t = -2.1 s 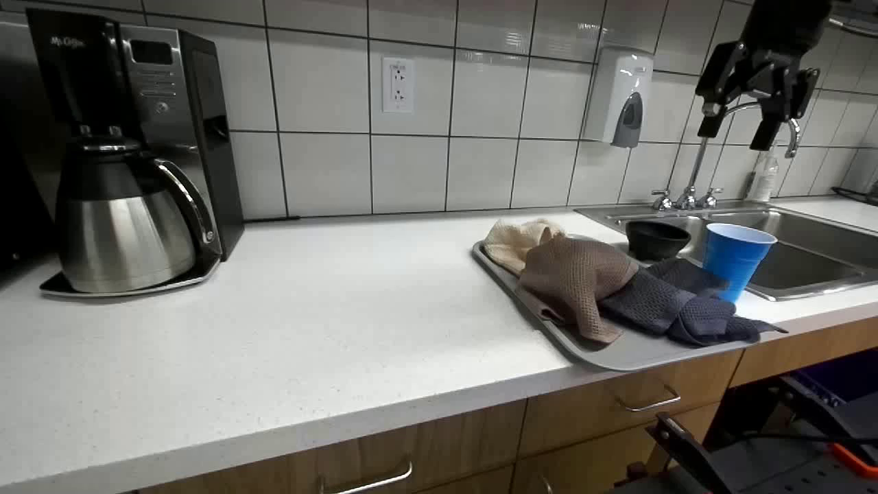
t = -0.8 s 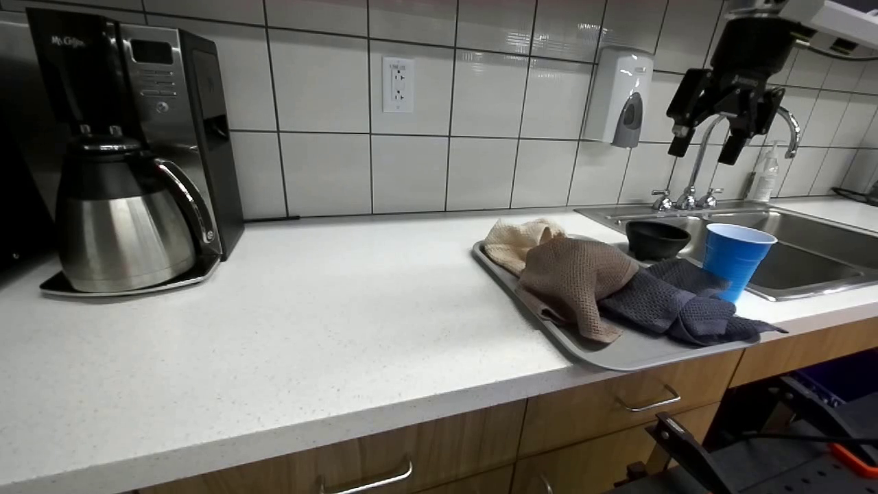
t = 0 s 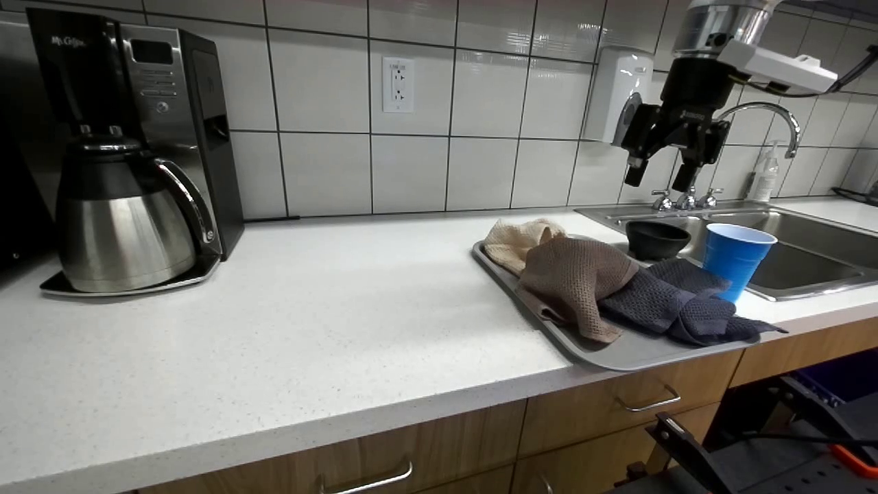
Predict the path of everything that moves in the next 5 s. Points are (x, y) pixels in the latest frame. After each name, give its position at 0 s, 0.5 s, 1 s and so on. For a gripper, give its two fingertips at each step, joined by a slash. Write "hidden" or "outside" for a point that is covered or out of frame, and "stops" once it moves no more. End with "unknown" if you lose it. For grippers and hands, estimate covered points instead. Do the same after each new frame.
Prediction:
brown towel: (576, 284) (576, 284) (576, 284) (576, 284) (572, 287) (569, 290) (565, 289) (564, 286) (562, 260) (549, 241) (530, 226)
gripper: (676, 190)/(634, 186) (653, 203)/(611, 200) (630, 223)/(589, 222) (616, 250)/(576, 252) (601, 263)/(563, 267) (590, 270)/(554, 275) (575, 278)/(560, 280) (570, 273)/(565, 274) (567, 240)/(563, 240) (556, 212)/(551, 212) (529, 201)/(525, 201)

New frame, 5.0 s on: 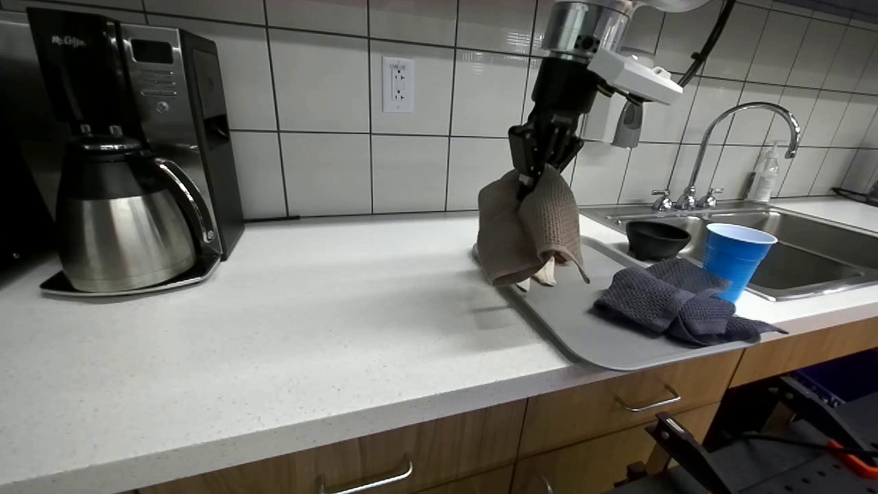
brown towel: (530, 226) (493, 232) (444, 237) (402, 258) (373, 286) (365, 313) (363, 322) (363, 329) stops
gripper: (529, 201)/(525, 201) (491, 203)/(487, 204) (444, 204)/(439, 205) (401, 224)/(396, 225) (372, 250)/(366, 251) (363, 277)/(357, 279) (356, 293)/(347, 296) (366, 276)/(330, 288) (379, 247)/(333, 258) (408, 224)/(364, 231) (451, 213)/(407, 216)

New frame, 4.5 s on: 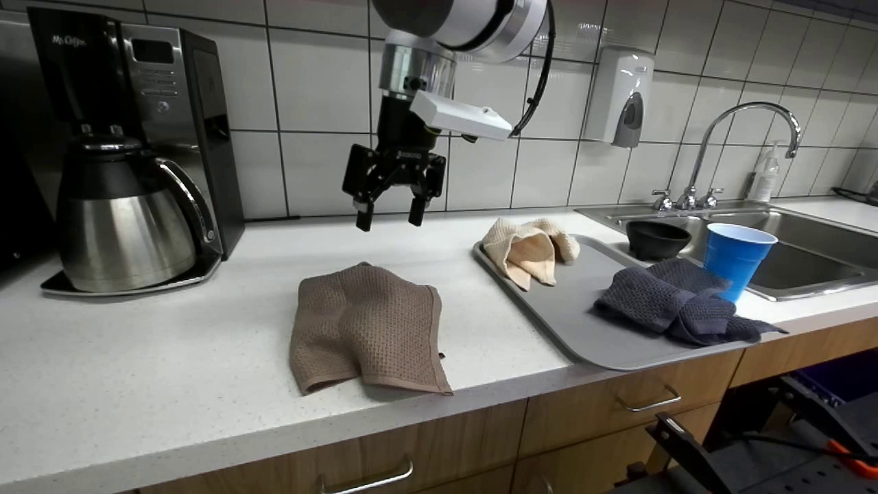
gripper: (411, 223)/(366, 229) (454, 213)/(410, 216) (497, 209)/(455, 211) (540, 202)/(503, 206) (578, 201)/(549, 207) (591, 209)/(566, 218) (583, 219)/(560, 227) (564, 224)/(542, 232) (549, 227)/(528, 236) (541, 236)/(520, 244) (537, 245)/(518, 253)

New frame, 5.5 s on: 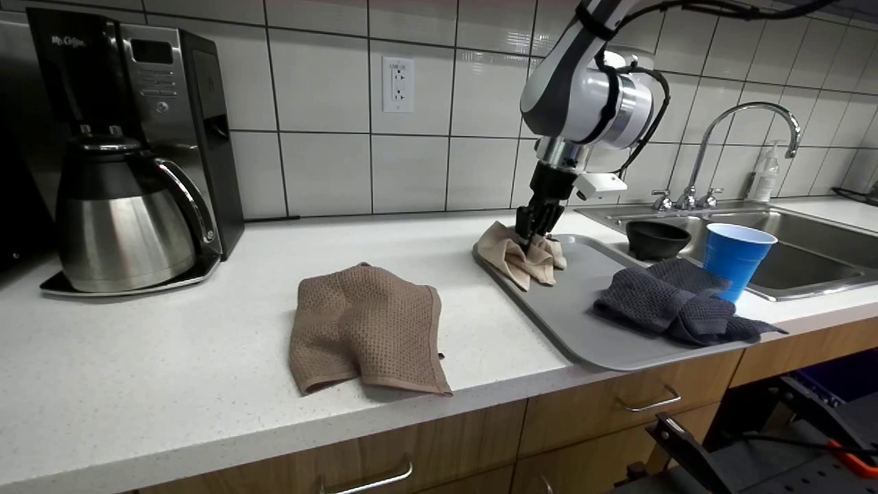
cream towel: (520, 254) (521, 252) (519, 247) (512, 238) (496, 233) (467, 231) (437, 230) (408, 230) (381, 231) (361, 239) (351, 246)
gripper: (530, 251)/(522, 255) (529, 250)/(527, 251) (527, 239)/(525, 239) (522, 224)/(520, 224) (505, 214)/(503, 215) (477, 209)/(475, 210) (453, 207)/(451, 208) (421, 208)/(419, 209) (392, 212)/(390, 213) (371, 225)/(369, 226) (363, 233)/(354, 238)

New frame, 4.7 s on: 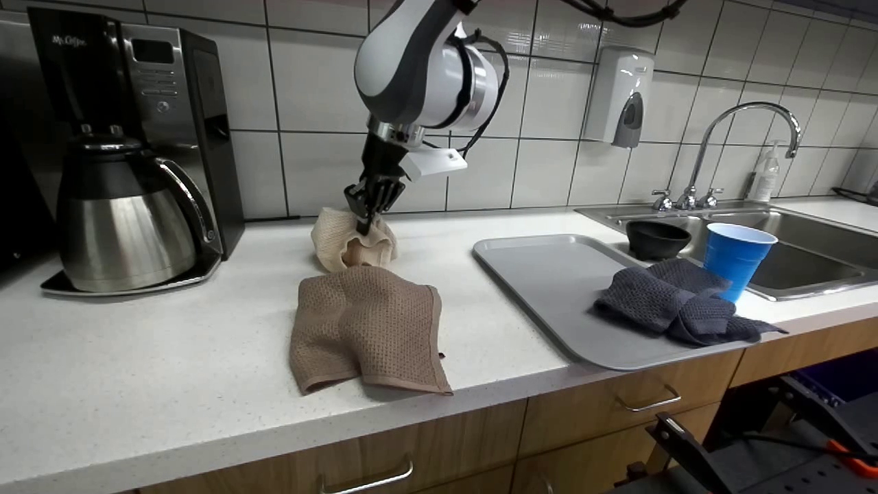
gripper: (365, 231)/(363, 232) (366, 230)/(348, 237) (377, 219)/(346, 231) (392, 214)/(362, 224) (417, 204)/(388, 214) (456, 196)/(426, 205) (493, 187)/(462, 194) (540, 181)/(507, 187) (580, 182)/(546, 187) (607, 191)/(572, 195) (624, 204)/(589, 208)

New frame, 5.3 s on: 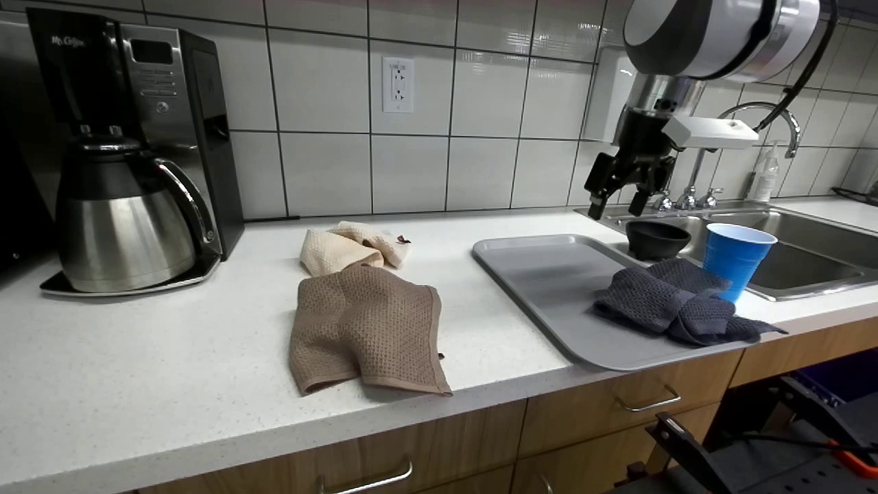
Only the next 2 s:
gripper: (631, 213)/(596, 218) (641, 228)/(604, 235) (649, 238)/(610, 246) (649, 252)/(609, 261) (651, 266)/(612, 276)

